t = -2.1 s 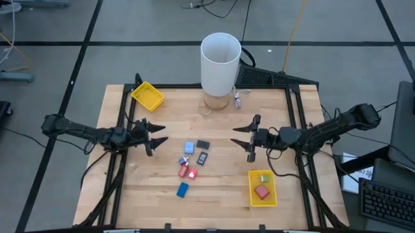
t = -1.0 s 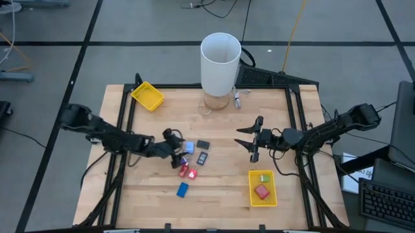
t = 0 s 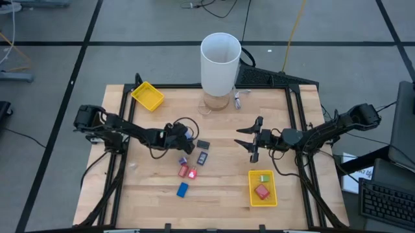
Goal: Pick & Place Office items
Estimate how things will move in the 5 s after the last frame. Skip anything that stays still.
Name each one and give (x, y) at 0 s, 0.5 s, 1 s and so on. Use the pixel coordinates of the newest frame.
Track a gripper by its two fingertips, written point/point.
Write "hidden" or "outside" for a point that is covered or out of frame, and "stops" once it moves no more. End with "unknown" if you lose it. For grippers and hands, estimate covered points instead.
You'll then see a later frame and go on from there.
light blue charger: (188, 137) (187, 138) (186, 138) (185, 138) hidden hidden hidden hidden hidden (170, 149) (170, 150)
robot's left gripper: (183, 132)/(191, 139) (183, 136)/(192, 141) (184, 137)/(190, 146) (184, 141)/(190, 149) (173, 143)/(183, 147) (173, 146)/(183, 150) (165, 145)/(176, 149) (162, 145)/(173, 148) (163, 143)/(174, 148) (162, 145)/(173, 149) (162, 148)/(173, 151)

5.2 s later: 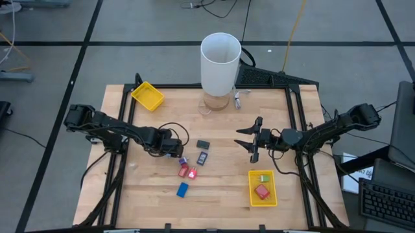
light blue charger: (169, 151) hidden hidden hidden hidden (201, 154) (206, 164) (206, 165) (205, 166) (209, 166) (214, 166)
robot's left gripper: (162, 150)/(174, 152) (162, 151)/(173, 154) (164, 151)/(174, 154) (166, 149)/(174, 152) (184, 141)/(189, 147) (203, 154)/(204, 161) (207, 167)/(205, 174) (206, 166)/(205, 173) (205, 166)/(204, 172) (205, 167)/(204, 173) (205, 160)/(202, 169)
robot's right gripper: (234, 139)/(236, 130) (235, 138)/(236, 129) (235, 138)/(236, 130) (235, 138)/(236, 130) (234, 142)/(235, 133) (231, 152)/(231, 143) (216, 162)/(215, 150) (206, 168)/(205, 156) (207, 170)/(205, 161) (207, 170)/(206, 165) (212, 170)/(211, 164)

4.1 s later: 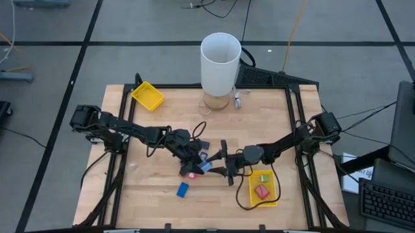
light blue charger: (205, 166) (210, 166) (215, 166) (223, 163) (233, 157) (242, 168) (251, 178) (259, 185) (259, 182) stops
robot's left gripper: (205, 166)/(204, 173) (205, 165)/(204, 173) (205, 157)/(201, 166) (188, 130)/(189, 145) (168, 126)/(171, 140) (162, 122)/(165, 137) stops
robot's right gripper: (207, 170)/(205, 162) (207, 170)/(206, 165) (215, 168)/(213, 163) (229, 163)/(227, 157) (238, 158)/(237, 152) (253, 167)/(250, 162) (264, 182)/(260, 177) (265, 188)/(262, 184) (263, 182)/(261, 178) stops

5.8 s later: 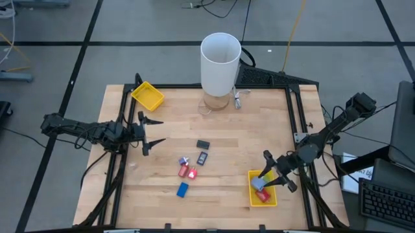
robot's left gripper: (164, 123)/(166, 139) (164, 123)/(166, 139) (163, 120)/(166, 135) (163, 120)/(166, 135) (163, 120)/(166, 135) (163, 120)/(166, 135) (163, 120)/(166, 135) (161, 115)/(163, 131) (172, 118)/(176, 129) (197, 132)/(199, 146) (203, 136)/(205, 149)
robot's right gripper: (265, 186)/(259, 178) (260, 175)/(256, 166) (255, 136)/(256, 128) (260, 125)/(263, 118) (259, 128)/(260, 122) (257, 130)/(259, 124) (257, 130)/(259, 123) (258, 128)/(259, 121) (256, 128)/(258, 122) stops

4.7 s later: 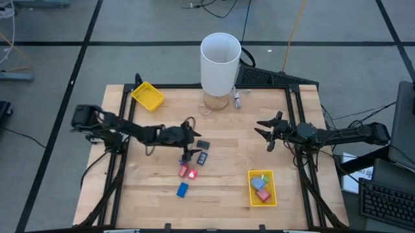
black eraser: (203, 144) (203, 144) (203, 144) (204, 143) (204, 141) (202, 140) (198, 137) (195, 133) hidden hidden hidden
robot's left gripper: (201, 136)/(202, 150) (201, 137)/(203, 150) (200, 138)/(201, 150) (201, 141)/(201, 147) (200, 141)/(201, 147) (196, 136)/(199, 144) (197, 138)/(199, 145) (197, 133)/(199, 139) (180, 111)/(184, 115) (162, 100)/(168, 102) (146, 95)/(152, 95)

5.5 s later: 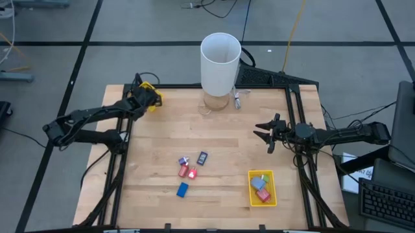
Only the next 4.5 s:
robot's left gripper: (143, 97)/(149, 96) (141, 94)/(147, 93) (141, 95)/(147, 93) (140, 95)/(148, 94) (141, 95)/(147, 94) (155, 96)/(160, 97) (172, 104)/(177, 106) (183, 112)/(187, 115) (200, 124)/(202, 128) (188, 153)/(189, 158)
robot's right gripper: (254, 132)/(256, 127) (254, 132)/(256, 127) (254, 132)/(256, 127) (254, 132)/(256, 127) (254, 132)/(256, 127) (254, 132)/(256, 127) (254, 132)/(256, 126) (255, 129)/(257, 124) (255, 126)/(257, 120) (256, 118)/(259, 113)

